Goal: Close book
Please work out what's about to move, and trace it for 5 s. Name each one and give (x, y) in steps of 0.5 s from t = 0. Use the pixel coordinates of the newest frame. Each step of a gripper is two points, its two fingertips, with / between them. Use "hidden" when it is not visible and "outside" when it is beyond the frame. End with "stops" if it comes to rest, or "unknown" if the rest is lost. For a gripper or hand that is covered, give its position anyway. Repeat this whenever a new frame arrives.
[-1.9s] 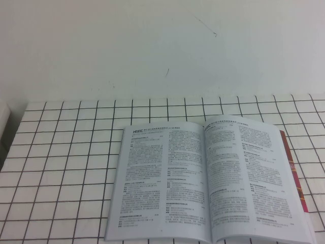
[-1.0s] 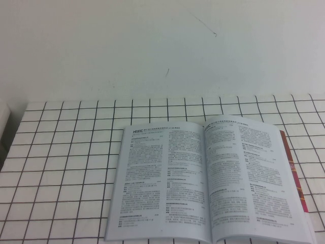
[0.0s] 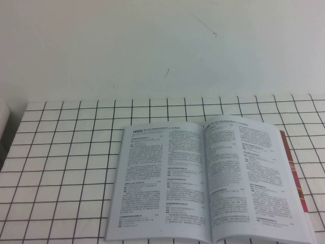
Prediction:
HEEC catalogue book: (208, 182) (208, 182) (208, 182) (208, 182) (208, 182) (208, 182) (214, 182) (217, 182) (218, 182) (223, 181) (230, 178)
left gripper: outside outside outside outside (45, 161)/(46, 172) (93, 164)/(93, 173) (112, 174)/(111, 182) (120, 178)/(120, 186) (129, 173)/(129, 180) (148, 165)/(148, 172) (175, 159)/(175, 167)
right gripper: outside outside outside outside outside (227, 156)/(232, 164) (223, 179)/(228, 187) (220, 191)/(225, 197) (219, 190)/(224, 197) (229, 184)/(235, 191) (245, 175)/(252, 182)

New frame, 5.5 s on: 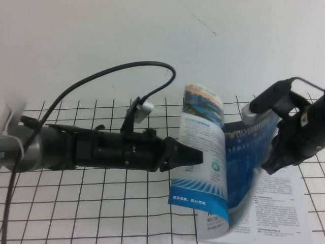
HEEC catalogue book: (237, 176) (244, 180) (251, 185) stops
left gripper: (202, 154)/(202, 161) (179, 134)/(178, 144) (156, 114)/(154, 127) (92, 140)/(95, 148) (30, 175)/(37, 178) (28, 174)/(35, 177) (19, 182)/(26, 186) outside outside outside outside

